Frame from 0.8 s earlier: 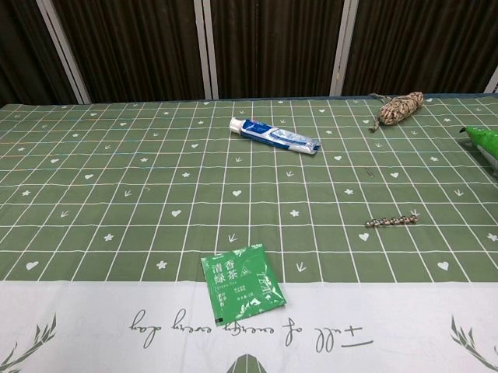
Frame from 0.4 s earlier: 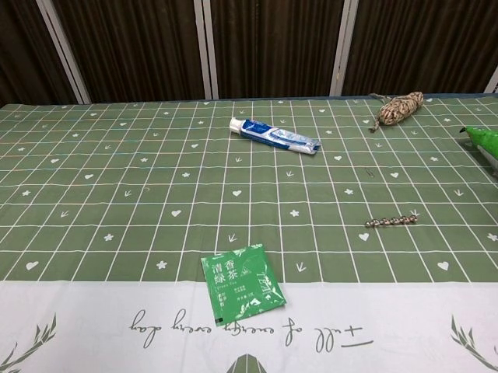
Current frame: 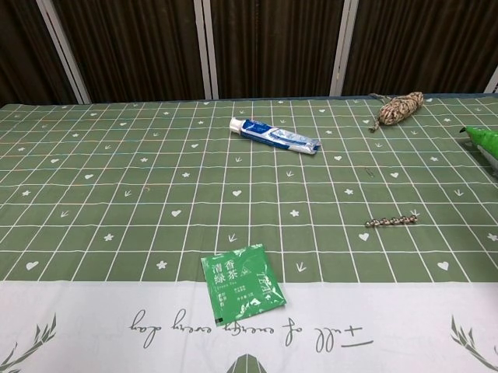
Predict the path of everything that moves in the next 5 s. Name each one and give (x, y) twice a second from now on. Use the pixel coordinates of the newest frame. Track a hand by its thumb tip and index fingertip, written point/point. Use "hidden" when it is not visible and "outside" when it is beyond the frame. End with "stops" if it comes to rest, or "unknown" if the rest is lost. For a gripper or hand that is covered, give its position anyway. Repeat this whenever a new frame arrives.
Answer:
metal bead chain: (391, 221) (391, 221) (391, 221) (391, 221) (391, 220) (386, 219) (374, 196) (381, 163) (385, 137) (365, 146) (358, 150)
robot hand: outside (423, 214)/(419, 194) (409, 219)/(406, 205) (390, 223)/(387, 214) (379, 227)/(376, 218) (373, 228)/(371, 221) (359, 200)/(359, 191) (368, 161)/(372, 152) (375, 130)/(381, 122) (356, 139)/(360, 133) (349, 144)/(352, 138)

